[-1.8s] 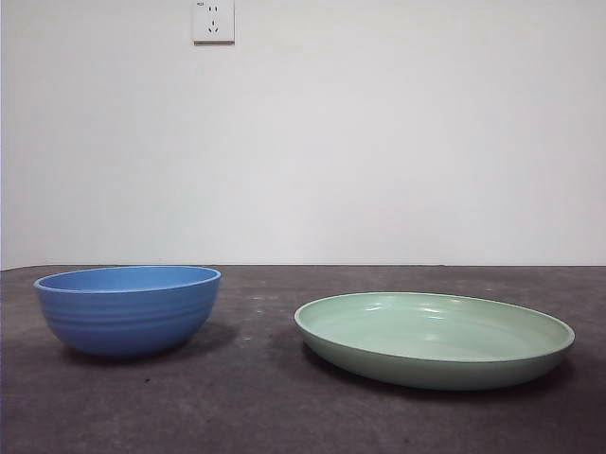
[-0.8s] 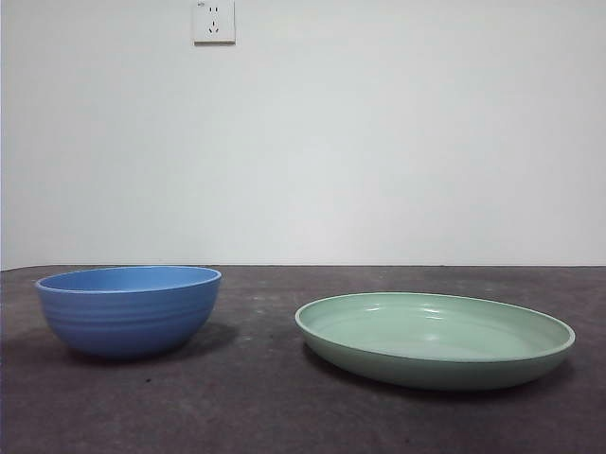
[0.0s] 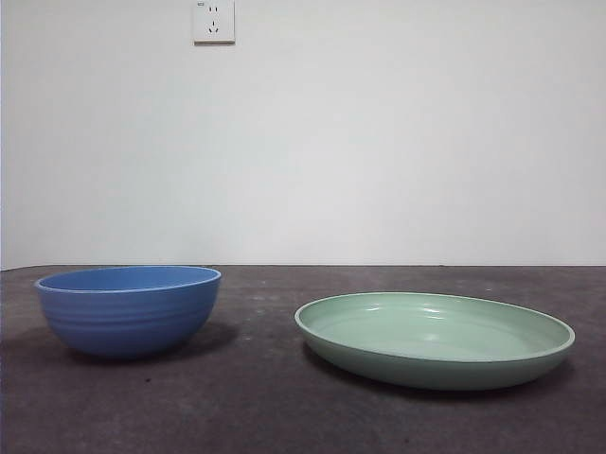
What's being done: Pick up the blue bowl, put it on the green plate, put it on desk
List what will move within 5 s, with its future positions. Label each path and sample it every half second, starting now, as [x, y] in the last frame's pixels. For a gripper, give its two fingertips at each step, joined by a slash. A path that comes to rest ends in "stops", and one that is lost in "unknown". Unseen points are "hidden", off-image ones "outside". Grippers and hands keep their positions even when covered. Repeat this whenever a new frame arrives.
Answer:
blue bowl: [128, 311] [128, 311] [128, 311] [128, 311] [128, 311] [128, 311] [129, 295] [169, 231] [288, 193] [402, 242] [434, 289]
left gripper: outside outside outside [0, 141]/[46, 99] [6, 241]/[101, 203] [24, 311]/[96, 284] [49, 301]/[73, 293] [101, 234]/[112, 232] [219, 193]/[229, 190] [326, 237]/[335, 234] [354, 276]/[364, 275]

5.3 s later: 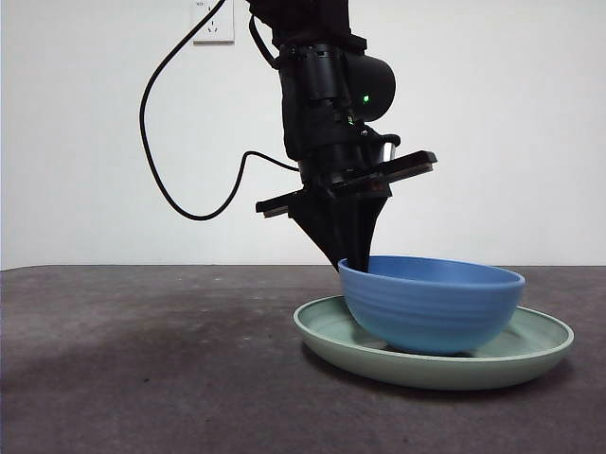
blue bowl: [432, 305] [428, 307] [428, 307] [428, 307] [428, 307] [428, 307] [428, 307] [428, 307] [428, 307] [424, 307] [416, 307]
left gripper: [352, 287]/[363, 287] [321, 204]/[395, 183] [282, 45]/[365, 0] outside outside outside outside outside outside outside outside
right gripper: outside outside outside outside outside outside outside [591, 125]/[604, 138] [558, 246]/[604, 257] [528, 320]/[599, 329] [534, 348]/[565, 351]

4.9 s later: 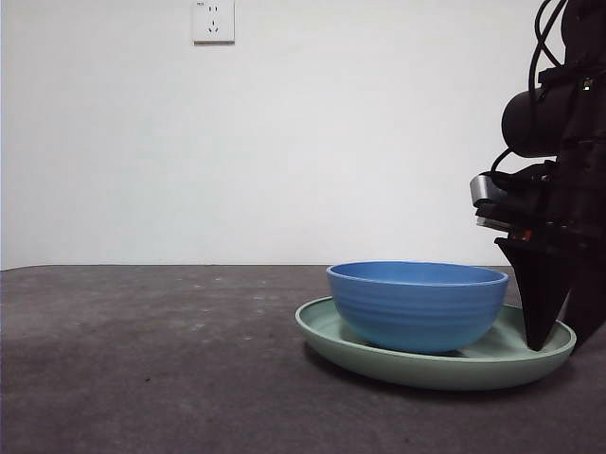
blue bowl: [418, 306] [408, 308] [322, 313] [229, 306] [249, 330] stops
green plate: [436, 340] [426, 347] [341, 361] [242, 358] [256, 378] stops
right gripper: [536, 350]/[571, 354] [524, 341]/[541, 339] [458, 331]/[472, 329] [378, 324]/[392, 323] [370, 321]/[431, 340] [408, 107]/[505, 155] outside outside outside outside outside

